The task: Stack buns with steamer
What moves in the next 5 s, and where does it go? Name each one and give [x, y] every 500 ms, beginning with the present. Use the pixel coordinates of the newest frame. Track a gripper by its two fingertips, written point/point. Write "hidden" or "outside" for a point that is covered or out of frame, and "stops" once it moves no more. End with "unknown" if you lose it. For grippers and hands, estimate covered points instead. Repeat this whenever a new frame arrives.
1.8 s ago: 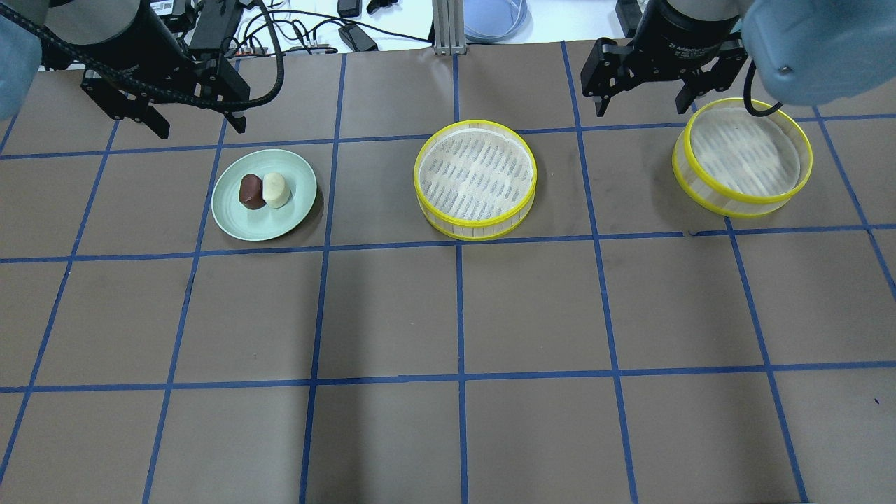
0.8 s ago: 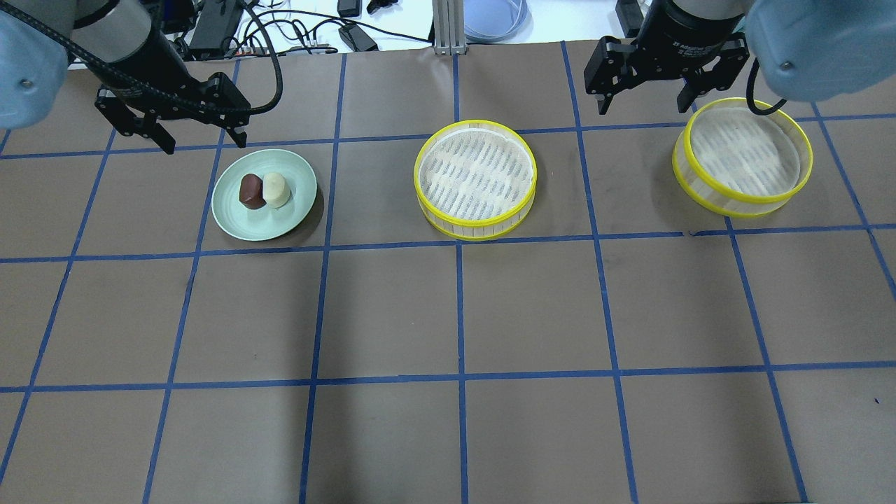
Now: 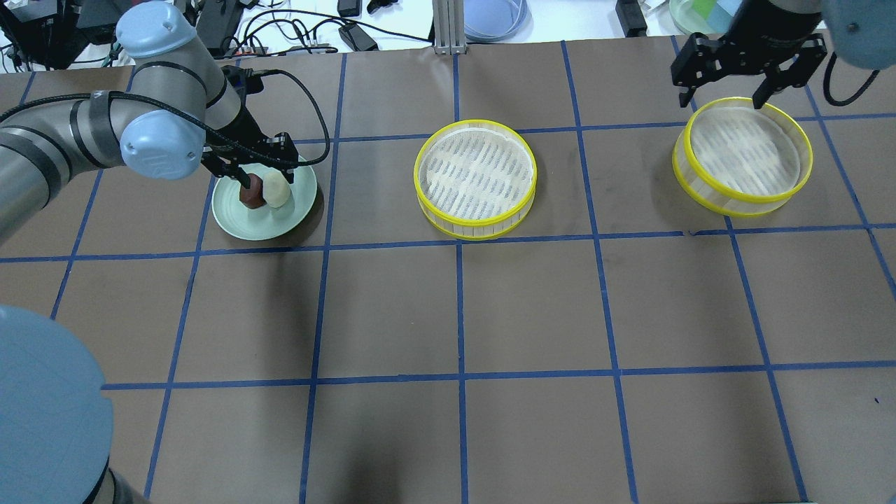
white bun: [276, 189] [276, 189] hidden hidden hidden hidden hidden [448, 182] [448, 182] hidden hidden
yellow-rimmed steamer basket: [742, 157] [742, 157] [742, 157] [742, 157] [742, 156] [748, 153] [753, 149] [719, 125] [640, 102] [585, 114] [532, 129]
robot's left gripper: [251, 188]/[291, 182] [270, 202]/[301, 198] [278, 204]/[290, 202] [275, 180]/[280, 180] [320, 157]/[324, 156] [407, 154]/[411, 153] [444, 182]/[448, 181] [436, 188]/[459, 182] [381, 160]/[430, 144] [275, 146]/[326, 137] [226, 171]/[274, 170]
robot's right gripper: [686, 103]/[754, 105] [779, 105]/[839, 105] [786, 133]/[840, 133] [790, 154]/[838, 153] [796, 160]/[826, 159] [806, 161]/[811, 161] [814, 149]/[819, 149] [785, 121]/[791, 120] [709, 94]/[715, 94] [588, 110]/[594, 110] [558, 140]/[563, 141]

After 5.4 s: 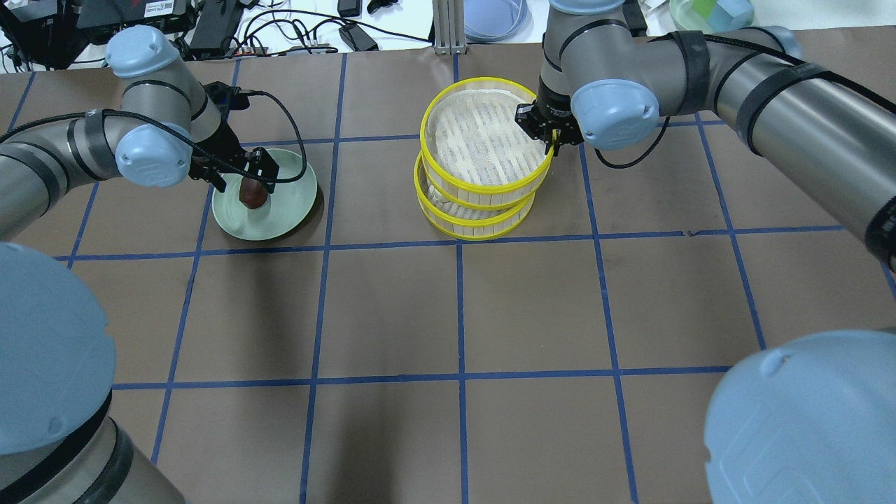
brown bun: [252, 190] [253, 193] hidden hidden hidden hidden hidden hidden hidden hidden [438, 150]
yellow-rimmed steamer basket: [487, 141] [473, 151] [472, 155] stops
robot's left gripper: [227, 193]/[272, 193] [239, 206]/[278, 207] [256, 206]/[264, 206] [248, 184]/[254, 184] [253, 153]/[257, 153] [270, 133]/[275, 132] [277, 127]/[282, 126] [285, 123]/[290, 122] [330, 125]/[334, 123] [403, 138]/[407, 136] [437, 155]/[446, 150]
robot's right gripper: [549, 151]/[554, 152] [535, 161]/[540, 162] [535, 163]/[540, 164] [535, 166]/[540, 167] [538, 162]/[543, 163] [538, 165]/[543, 166] [537, 168]/[543, 169] [524, 156]/[559, 162] [540, 124]/[601, 134] [615, 130]/[691, 133] [636, 136]/[714, 127]

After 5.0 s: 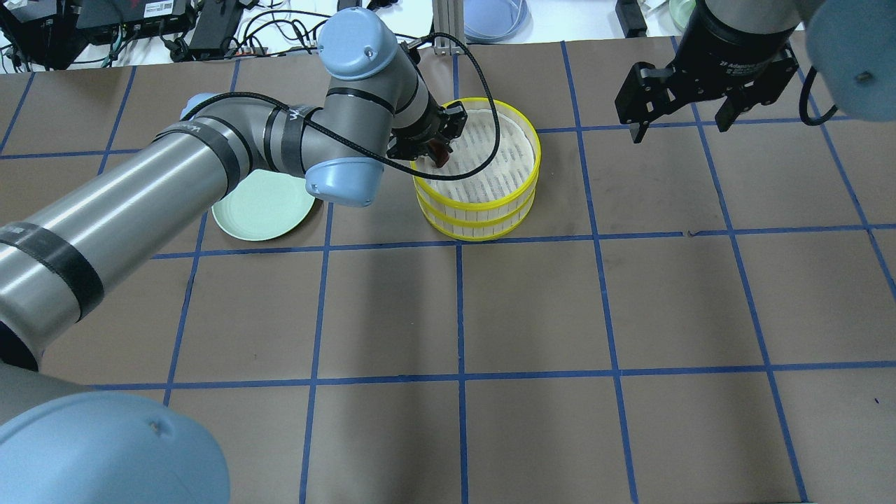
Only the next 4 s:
brown bun: [438, 150] [461, 120] stops
robot's left gripper: [437, 155]/[446, 150] [421, 160]/[464, 136] [332, 137]/[383, 118] [215, 125]/[272, 110] [161, 134]/[227, 120] [152, 140]/[222, 124] [153, 150]/[223, 134] stops
robot's right gripper: [636, 136]/[714, 127] [632, 110]/[709, 98] [617, 107]/[694, 99] [615, 108]/[690, 99] [617, 110]/[692, 102] [622, 112]/[697, 102] [636, 108]/[713, 96] [625, 107]/[701, 96] [624, 102]/[700, 89]

